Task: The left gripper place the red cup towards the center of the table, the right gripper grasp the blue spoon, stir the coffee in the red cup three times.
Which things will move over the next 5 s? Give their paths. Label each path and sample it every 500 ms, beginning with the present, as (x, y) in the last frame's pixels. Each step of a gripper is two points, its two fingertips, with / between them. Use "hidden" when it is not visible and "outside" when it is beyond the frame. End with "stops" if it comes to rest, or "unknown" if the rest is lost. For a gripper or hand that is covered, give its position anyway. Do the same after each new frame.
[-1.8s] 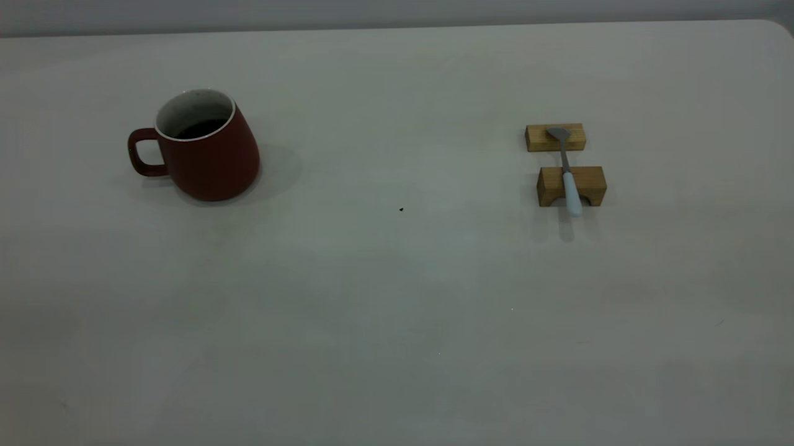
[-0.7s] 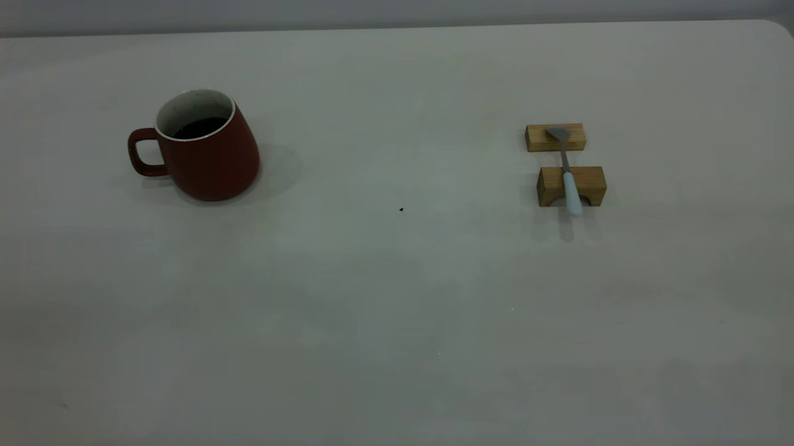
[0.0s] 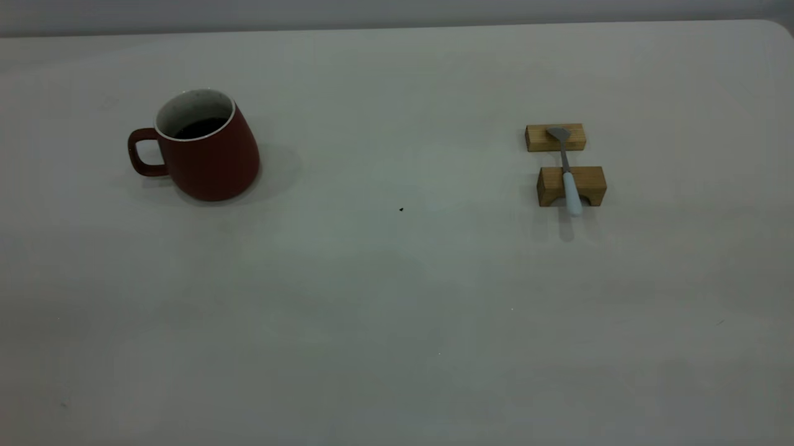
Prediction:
red cup: (201, 145) (201, 145) (201, 145) (201, 145) (201, 145) (201, 145) (201, 145) (217, 142) (314, 137) (338, 139) (356, 141)
robot's left gripper: outside outside outside outside outside (34, 43)/(72, 65) (124, 103)/(124, 134) (180, 124)/(171, 157) (291, 110)/(285, 147) (320, 110)/(317, 148) outside

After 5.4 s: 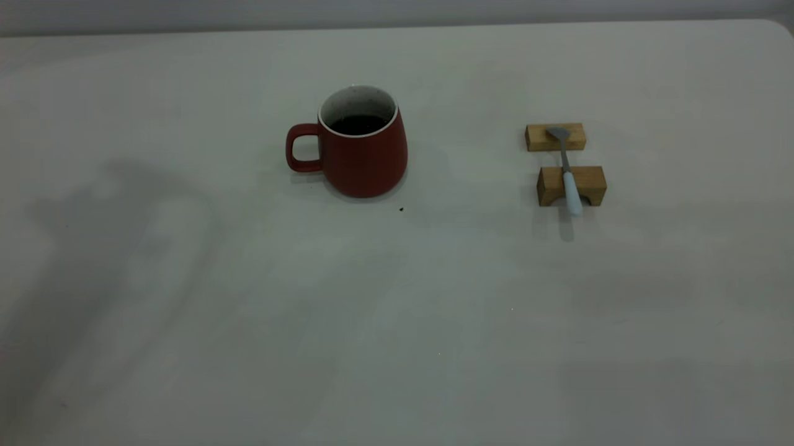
robot's right gripper: outside outside outside outside outside outside outside outside (703, 74)/(758, 93) (575, 155)/(628, 164) (565, 182)/(618, 181)

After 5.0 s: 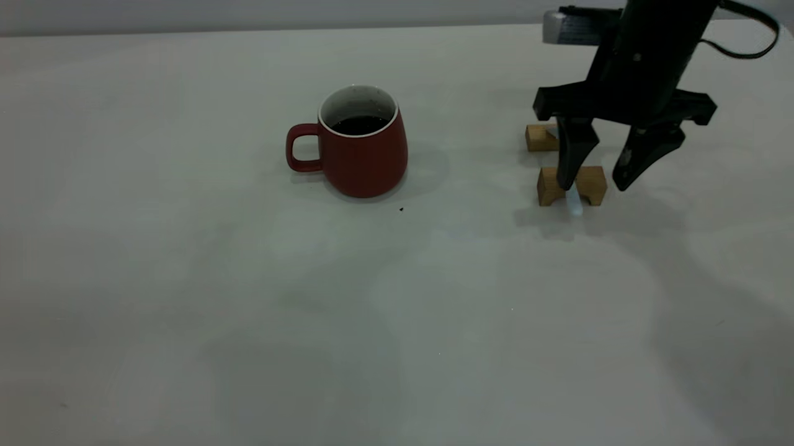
blue-handled spoon: (567, 171) (567, 171) (567, 171) (543, 132) (519, 94) (397, 41) hidden (342, 25) (339, 51) (337, 71) (335, 82)
robot's right gripper: (565, 182)/(618, 181) (545, 204)/(597, 207) (546, 218)/(594, 220) (567, 217)/(578, 217) (541, 141)/(554, 144) (342, 39)/(352, 53) outside outside outside (330, 47)/(329, 55) (297, 54)/(296, 63)

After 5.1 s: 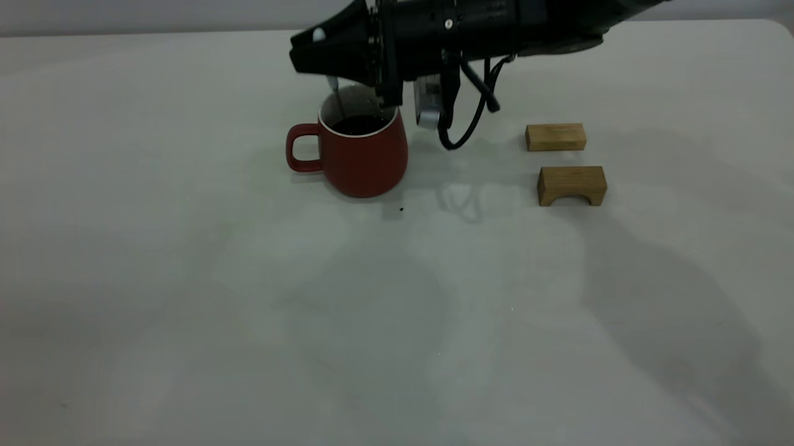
blue-handled spoon: (335, 84) (339, 90) (352, 88) (367, 82) (347, 100) (353, 85) (372, 96) (342, 113) (338, 113) (331, 108) (342, 102)
robot's right gripper: (300, 47)/(300, 56) (344, 49)/(343, 58) (292, 59)/(292, 68) (346, 46)/(345, 54) (299, 65)/(298, 73) (343, 44)/(342, 52) (333, 63)/(333, 71) (308, 82)/(307, 90) (300, 56)/(308, 104) (307, 49)/(339, 102) (412, 12)/(449, 34)

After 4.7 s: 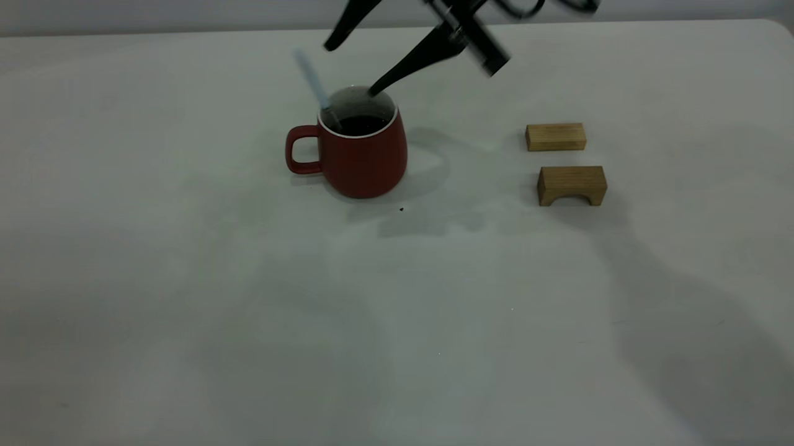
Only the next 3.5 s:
blue-handled spoon: (328, 105) (354, 100) (366, 98) stops
robot's right gripper: (332, 40)/(373, 84) outside outside outside outside outside outside outside

